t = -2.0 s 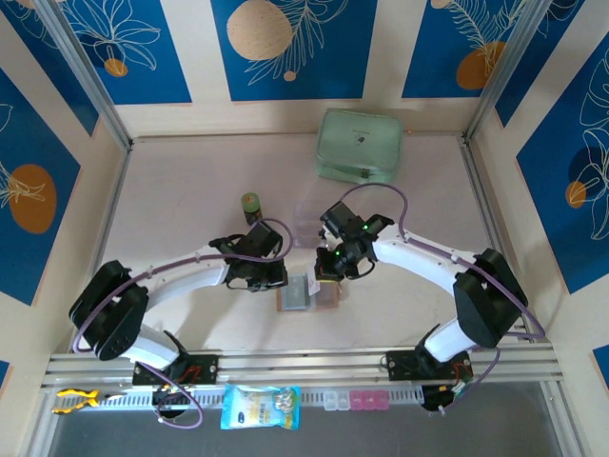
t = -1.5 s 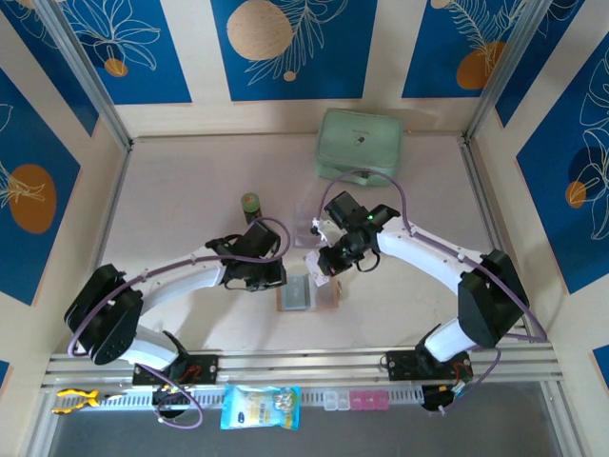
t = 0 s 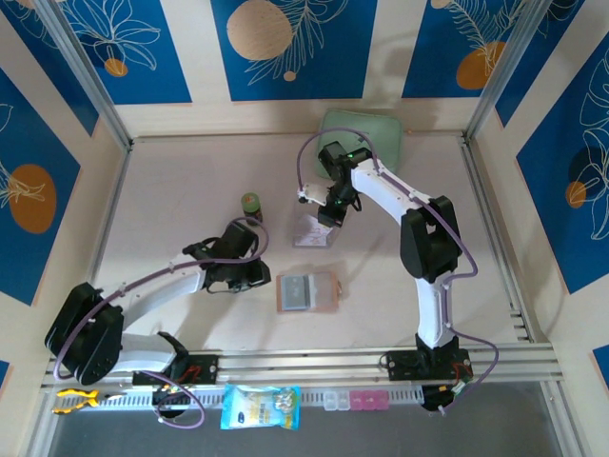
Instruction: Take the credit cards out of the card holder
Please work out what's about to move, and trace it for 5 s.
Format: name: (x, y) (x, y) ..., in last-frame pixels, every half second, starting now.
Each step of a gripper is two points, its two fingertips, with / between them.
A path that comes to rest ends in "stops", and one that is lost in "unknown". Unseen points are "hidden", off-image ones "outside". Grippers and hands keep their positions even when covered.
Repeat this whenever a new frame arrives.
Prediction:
robot's left gripper: (260, 281)/(266, 279) (261, 283)/(267, 281) (270, 284)/(275, 283) (277, 288)/(278, 288) stops
robot's right gripper: (325, 224)/(325, 224) (324, 224)/(326, 220) (318, 232)/(320, 230) (306, 268)/(307, 268) (303, 281)/(308, 281) (297, 287)/(305, 288) (295, 290)/(304, 291) (294, 291)/(301, 292) (298, 291)/(304, 292) (302, 291)/(307, 291) (297, 289)/(300, 290)

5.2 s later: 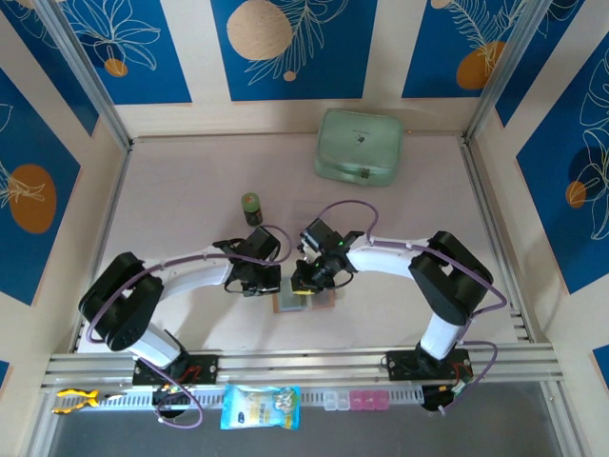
robot's left gripper: (275, 290)/(275, 290) (273, 291)/(273, 291) (273, 288)/(275, 288) (280, 284)/(285, 283) (283, 287)/(289, 285) (287, 289)/(293, 287) (284, 289)/(291, 287) (283, 290)/(291, 287) (283, 289)/(291, 286) (289, 286)/(296, 283) (301, 280)/(313, 276)
robot's right gripper: (295, 290)/(299, 291) (298, 291)/(302, 292) (302, 291)/(305, 292) (306, 291)/(309, 292) (306, 292)/(308, 292) (306, 292)/(308, 292) (305, 291)/(307, 292) (305, 291)/(307, 292) (306, 293)/(308, 293) (306, 288)/(308, 289) (320, 273)/(323, 274)

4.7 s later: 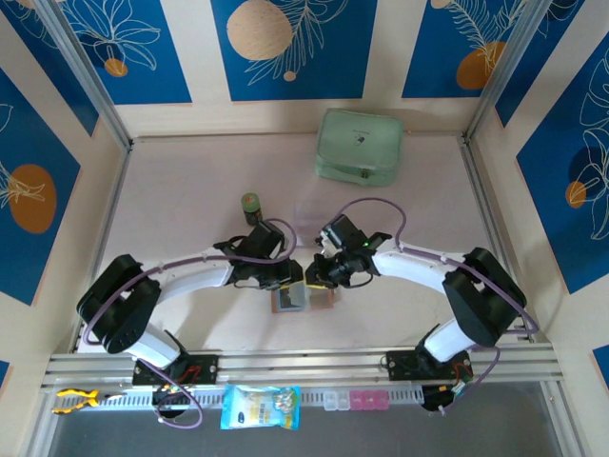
robot's left gripper: (293, 283)/(301, 280) (306, 281)/(319, 277) (314, 281)/(327, 278) (304, 281)/(317, 278) (277, 291)/(287, 288) (274, 293)/(283, 290) (278, 288)/(286, 286) (279, 288)/(284, 286) (277, 292)/(282, 290) stops
robot's right gripper: (309, 283)/(312, 283) (329, 274)/(333, 275) (339, 274)/(342, 275) (324, 274)/(328, 275) (306, 283)/(310, 283) (305, 284)/(308, 285) (304, 285)/(307, 286) (300, 288)/(306, 289) (300, 290)/(305, 291) (304, 292)/(310, 293) (305, 291)/(311, 292)

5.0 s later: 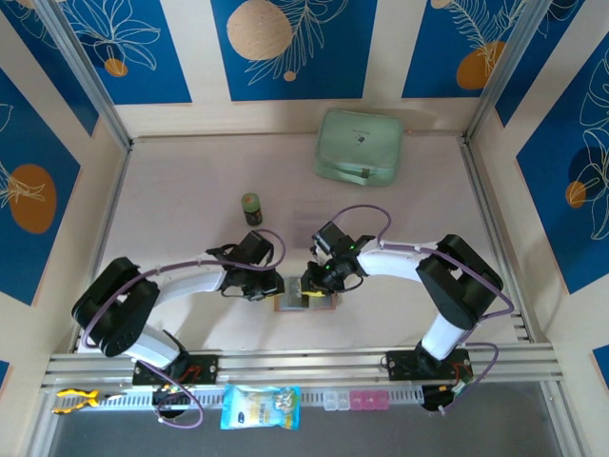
robot's left gripper: (275, 293)/(281, 291) (275, 291)/(280, 289) (283, 285)/(285, 285) (288, 288)/(289, 288) stops

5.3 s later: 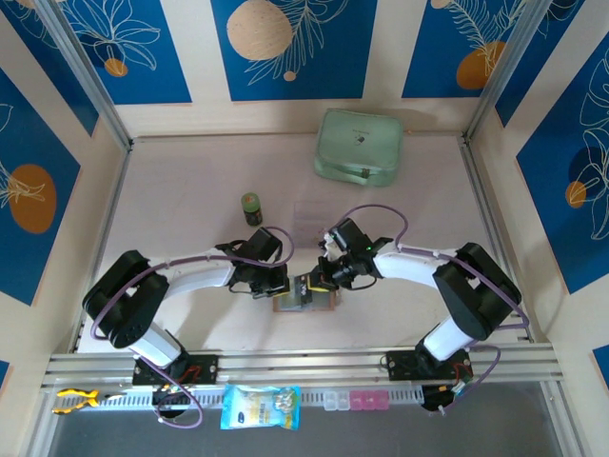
black credit card: (304, 288) (312, 277) (320, 265) (323, 221) (318, 203) (314, 208) (313, 214) (313, 217) stops
robot's left gripper: (286, 291)/(286, 291) (284, 293)/(284, 293) (281, 290)/(282, 290) (274, 280)/(278, 279) (260, 273)/(260, 273) (250, 275)/(250, 275) (244, 275)/(244, 275) (245, 276)/(245, 276) (249, 274)/(249, 274) (250, 275)/(250, 275) (255, 273)/(255, 273)
robot's right gripper: (311, 286)/(312, 286) (321, 283)/(321, 283) (326, 261)/(327, 261) (331, 217)/(331, 216) (322, 199)/(322, 199) (319, 203)/(319, 203) (319, 215)/(319, 215) (320, 215)/(322, 209) (318, 213)/(321, 206) (312, 221)/(315, 212) (309, 210)/(314, 203)

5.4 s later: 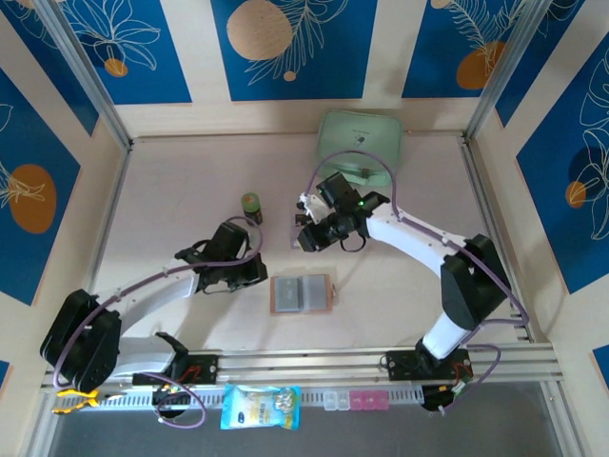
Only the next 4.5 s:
robot's left gripper: (265, 276)/(265, 276) (271, 290)/(271, 290) (272, 293)/(272, 293) (271, 294)/(271, 294) (270, 294)/(270, 294) (270, 295)/(270, 295) (270, 295)/(270, 295) (267, 292)/(267, 292) (277, 283)/(277, 283) (282, 283)/(288, 282)
robot's right gripper: (302, 244)/(308, 241) (302, 270)/(305, 269) (298, 281)/(305, 281) (292, 288)/(299, 290) (291, 291)/(297, 292) (292, 293)/(298, 294) (295, 294)/(300, 294) (298, 293)/(302, 294) (304, 294)/(306, 294) (306, 294)/(307, 294)

